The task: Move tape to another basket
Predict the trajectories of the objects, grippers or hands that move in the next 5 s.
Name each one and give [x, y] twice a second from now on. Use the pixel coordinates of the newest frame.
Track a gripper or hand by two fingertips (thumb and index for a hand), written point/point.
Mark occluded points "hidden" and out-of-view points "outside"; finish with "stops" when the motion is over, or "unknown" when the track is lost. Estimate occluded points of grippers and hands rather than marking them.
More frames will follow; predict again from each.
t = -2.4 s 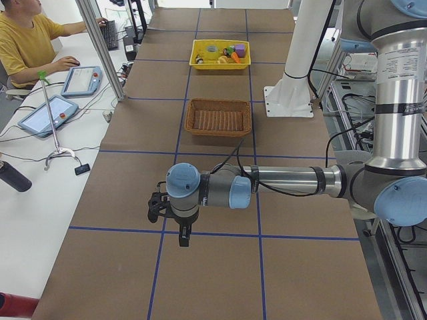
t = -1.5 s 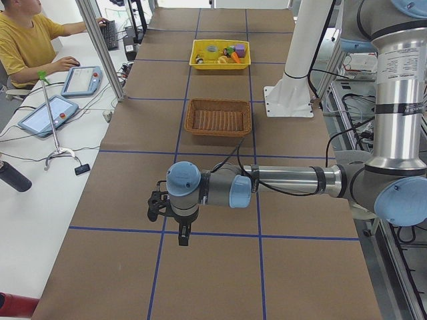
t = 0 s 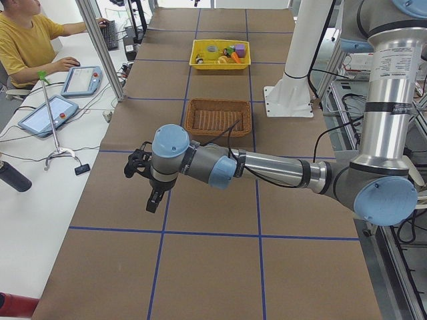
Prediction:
yellow tape roll: [212, 52] [212, 52] [212, 52] [212, 52] [212, 52] [212, 52] [210, 52] [207, 52] [200, 51] [194, 51] [190, 51]
human hand on the right: [105, 26]/[109, 21] [105, 26]/[109, 21] [105, 26]/[109, 21] [105, 26]/[109, 21] [104, 26]/[108, 21] [88, 22]/[91, 18] [62, 14]/[61, 9] [42, 7]/[38, 1] [44, 8]/[41, 2] [46, 8]/[44, 2] [61, 14]/[61, 9]
robot's left gripper: [153, 208]/[164, 186] [153, 197]/[165, 177] [161, 201]/[172, 181] [162, 203]/[173, 184] [162, 203]/[173, 184] [162, 203]/[173, 184] [162, 203]/[173, 184] [162, 203]/[173, 184] [161, 199]/[172, 179] [156, 168]/[165, 150] [164, 128]/[170, 111]
robot's right gripper: [196, 7]/[192, 2] [198, 24]/[194, 19] [202, 39]/[200, 33] [205, 44]/[202, 38] [206, 47]/[203, 42] [209, 49]/[205, 44] [208, 48]/[206, 47] [205, 45]/[204, 43] [199, 37]/[198, 36] [192, 40]/[191, 39] [191, 49]/[191, 48]

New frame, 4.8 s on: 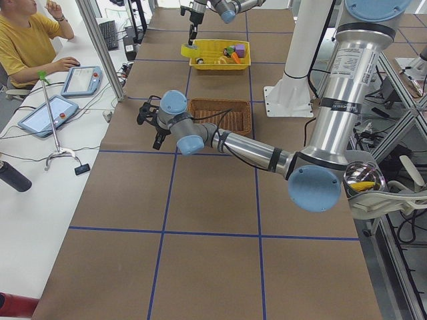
human hand on the right: [47, 9]/[46, 3] [79, 21]/[81, 17] [102, 30]/[106, 27] [105, 29]/[110, 26] [106, 29]/[112, 26] [105, 29]/[110, 26] [104, 30]/[108, 27] [103, 33]/[108, 30] [103, 37]/[107, 34] stops
robot's left gripper: [157, 147]/[165, 129] [177, 106]/[183, 89] [195, 87]/[200, 70] [202, 81]/[207, 63] [203, 80]/[207, 62] [204, 81]/[208, 64] [204, 78]/[206, 67] [204, 78]/[206, 68] [205, 82]/[206, 71] [206, 96]/[206, 86] [205, 107]/[206, 97]
robot's right gripper: [190, 45]/[190, 44] [192, 54]/[192, 53] [195, 59]/[194, 59] [199, 63]/[198, 62] [204, 68]/[203, 68] [207, 69]/[206, 69] [207, 68]/[206, 68] [208, 64]/[206, 64] [200, 55]/[198, 54] [187, 39]/[185, 34] [188, 23]/[184, 18]

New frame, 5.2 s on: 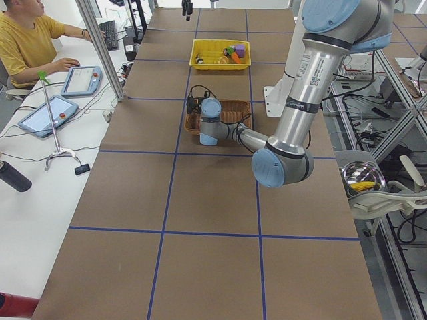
robot's left gripper: [205, 111]/[206, 101] [203, 121]/[206, 105] [180, 126]/[185, 108] [155, 150]/[163, 132] [141, 195]/[153, 176] [160, 236]/[169, 212] [169, 246]/[177, 221] [169, 244]/[177, 220] [176, 250]/[184, 225] stops
robot's right gripper: [188, 21]/[185, 17] [189, 21]/[185, 17] [194, 20]/[190, 15] [201, 7]/[199, 1] [207, 3]/outside [210, 5]/outside [210, 6]/[209, 0] [212, 7]/[211, 1] [213, 7]/[212, 1] [214, 8]/[212, 2] [215, 12]/[213, 6]

